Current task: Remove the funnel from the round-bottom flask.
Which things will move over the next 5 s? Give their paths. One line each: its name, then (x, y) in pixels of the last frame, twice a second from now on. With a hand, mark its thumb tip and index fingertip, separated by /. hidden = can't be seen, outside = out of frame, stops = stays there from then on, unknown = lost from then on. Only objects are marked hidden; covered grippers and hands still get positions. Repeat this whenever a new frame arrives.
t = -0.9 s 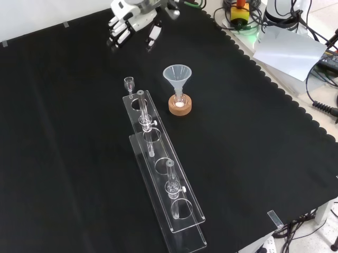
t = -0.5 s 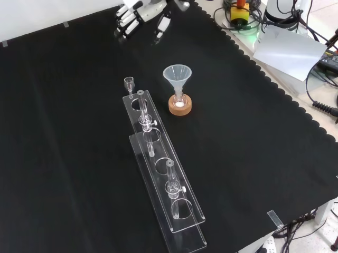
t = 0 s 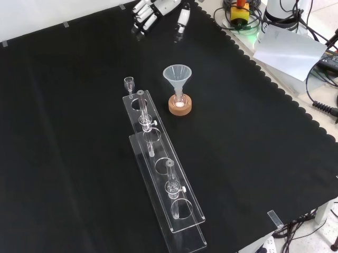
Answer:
white five-fingered robot hand: (177, 41)/(139, 38) (200, 46)/(156, 49) (198, 55)/(154, 59) (195, 64)/(153, 70) (193, 70)/(152, 78) (194, 69)/(153, 77) (194, 68)/(154, 76) (195, 68)/(154, 76) (193, 71)/(153, 80) (192, 74)/(152, 84) (191, 75)/(151, 85)

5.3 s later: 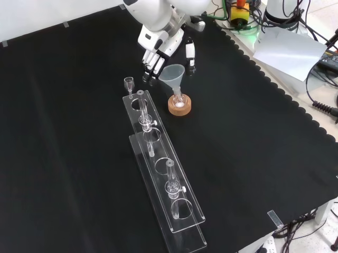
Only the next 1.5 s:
translucent plastic funnel: (173, 78) (175, 79) (178, 77) (178, 70)
white five-fingered robot hand: (191, 74)/(152, 84) (194, 74)/(156, 86) (196, 75)/(159, 86) (196, 69)/(158, 77)

